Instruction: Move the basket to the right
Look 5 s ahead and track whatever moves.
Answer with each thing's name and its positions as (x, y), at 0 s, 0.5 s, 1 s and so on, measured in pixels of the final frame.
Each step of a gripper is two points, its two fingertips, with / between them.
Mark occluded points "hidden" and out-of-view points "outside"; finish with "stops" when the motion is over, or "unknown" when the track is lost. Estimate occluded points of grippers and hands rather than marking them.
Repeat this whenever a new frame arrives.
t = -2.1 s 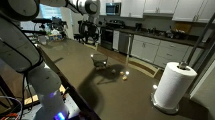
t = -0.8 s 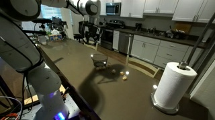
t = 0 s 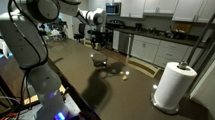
black wire mesh basket: (100, 60) (100, 60) (100, 60) (100, 60) (99, 60) (99, 59) (99, 56) (103, 52) (108, 50) (112, 50) (117, 52)
gripper: (102, 50)/(95, 48) (108, 53)/(101, 51) (111, 57)/(104, 54) (108, 61)/(103, 58) (106, 62)/(104, 61) (105, 61)/(105, 61) (106, 57)/(106, 56) (110, 52)/(110, 52) (115, 51)/(115, 50) (119, 50)/(118, 50) (123, 53)/(122, 53)

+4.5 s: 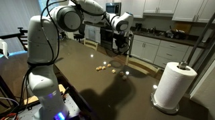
black wire mesh basket: (112, 50) (116, 52) (120, 55) (122, 59) (121, 62) (120, 65) (117, 67) (113, 71) (111, 74) stops
gripper: (119, 50)/(118, 50) (122, 53)/(122, 53) (126, 58)/(125, 57) (126, 62)/(126, 61) (125, 66)/(125, 66) (121, 69)/(121, 69) (117, 69)/(117, 69) (113, 74)/(113, 74) (112, 79)/(112, 78) (112, 81)/(112, 76) (113, 77)/(113, 69)

